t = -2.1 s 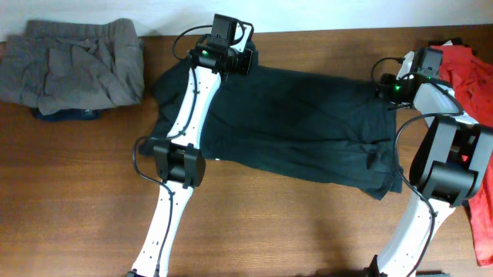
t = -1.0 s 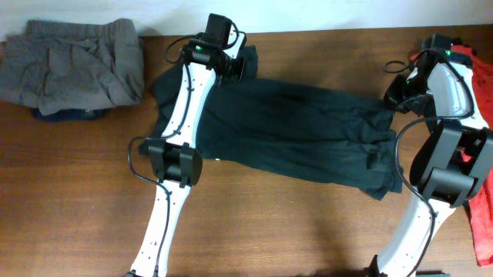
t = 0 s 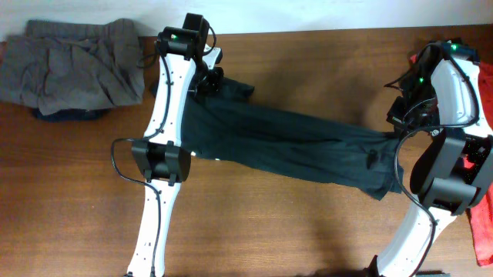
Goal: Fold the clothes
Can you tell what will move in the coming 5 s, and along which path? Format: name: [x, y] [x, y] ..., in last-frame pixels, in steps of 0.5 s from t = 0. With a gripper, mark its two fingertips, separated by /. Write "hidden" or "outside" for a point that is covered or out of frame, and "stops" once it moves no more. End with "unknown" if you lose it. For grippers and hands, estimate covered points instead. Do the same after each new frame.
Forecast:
robot's left gripper: [213, 93]/[213, 93] [206, 92]/[208, 93] [194, 81]/[195, 81] [182, 82]/[201, 85] [190, 84]/[220, 88] [208, 96]/[223, 98] [196, 103]/[197, 103] [183, 103]/[183, 103] [179, 96]/[179, 96] [192, 84]/[193, 84] [188, 106]/[188, 106]
robot's right gripper: [398, 139]/[398, 139] [400, 149]/[400, 149] [382, 146]/[383, 146] [378, 144]/[401, 149] [376, 141]/[415, 150] [376, 140]/[415, 149] stops

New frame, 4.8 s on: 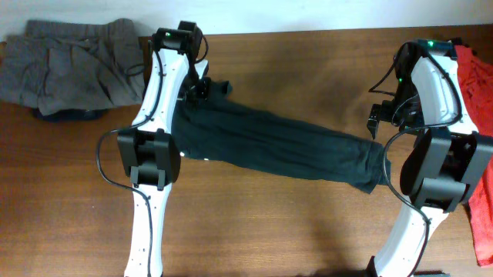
dark green shirt: [257, 138] [257, 138] [257, 138] [257, 138] [257, 138] [257, 138] [257, 138] [260, 140] [260, 141] [260, 141] [244, 141]
robot's left gripper: [197, 105]/[197, 105] [168, 115]/[168, 115] [176, 83]/[194, 84] [197, 88]/[218, 96] [205, 97]/[205, 97] [190, 94]/[190, 94] [180, 86]/[180, 86] [173, 127]/[173, 127] [156, 127]/[179, 129] [184, 123]/[184, 123] [151, 147]/[151, 147]

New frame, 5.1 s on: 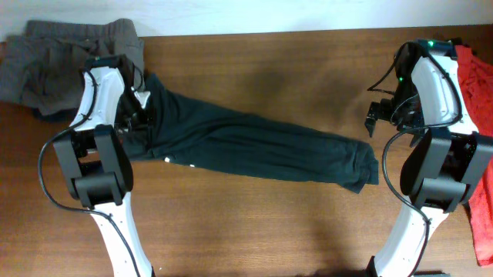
robot's left gripper: [149, 140]/[149, 140] [141, 119]/[175, 118] [142, 114]/[176, 113] stops
robot's right gripper: [372, 135]/[410, 145] [368, 139]/[407, 150] [351, 157]/[389, 169] [358, 161]/[384, 180] [349, 163]/[371, 178] [366, 163]/[385, 183] [371, 159]/[393, 174] [370, 160]/[392, 175] [365, 161]/[384, 174] [340, 160]/[359, 169] [331, 155]/[352, 164]

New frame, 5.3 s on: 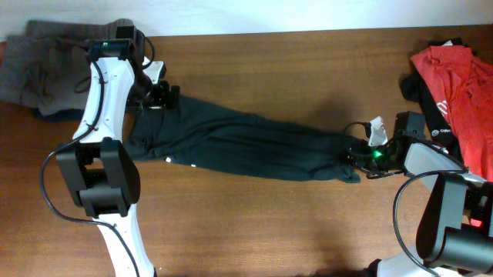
dark green shirt: [242, 142] [262, 139] [266, 137] [259, 137] stops
robot's right gripper: [339, 156]/[347, 159] [387, 154]/[388, 154] [364, 140]/[365, 140] [316, 141]/[351, 143] [359, 122]/[360, 123] [322, 123]/[322, 123] [317, 133]/[317, 133] [317, 113]/[349, 121] [356, 148]/[383, 158] [343, 143]/[363, 149] [335, 142]/[345, 147]

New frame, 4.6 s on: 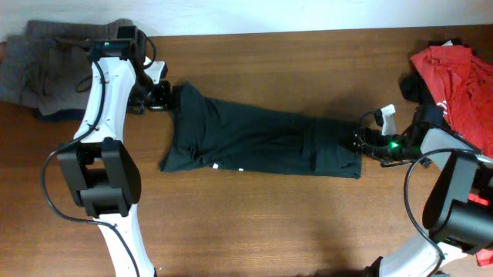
dark green shirt: [258, 137] [256, 137] [258, 137] [273, 135] [264, 133] [260, 133] [259, 133] [258, 133] [253, 135] stops
robot's right gripper: [340, 141]/[358, 148] [339, 145]/[344, 147] [366, 145]/[367, 145] [370, 133]/[371, 133] [315, 127]/[323, 127] [281, 128]/[296, 128] [349, 99]/[349, 99] [300, 110]/[301, 110] [292, 126]/[295, 128] [292, 146]/[300, 148] [285, 166]/[295, 170]

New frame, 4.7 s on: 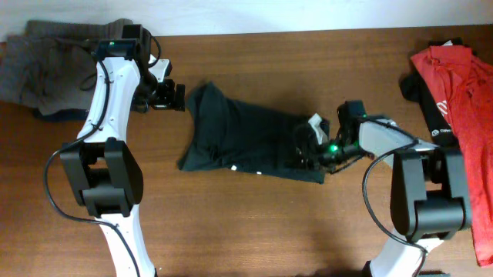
dark green shirt: [252, 136] [252, 136] [253, 136] [254, 136] [257, 135] [257, 135] [257, 135] [260, 138] [231, 132] [213, 124] [230, 125]
robot's left gripper: [149, 109]/[183, 109] [150, 107]/[183, 107] [150, 105]/[184, 105] [152, 104]/[185, 104] [176, 114]/[203, 117] [190, 123]/[213, 125] [204, 129]/[225, 130] [215, 134]/[225, 135] [187, 130]/[188, 130] [174, 98]/[176, 98] [230, 107]/[231, 107]
robot's right gripper: [286, 164]/[295, 167] [290, 132]/[306, 134] [285, 121]/[285, 121] [281, 117]/[292, 124] [297, 102]/[321, 110] [298, 105]/[322, 112] [298, 105]/[322, 112] [298, 106]/[323, 112] [299, 107]/[325, 114] [301, 109]/[328, 114] [308, 108]/[337, 113]

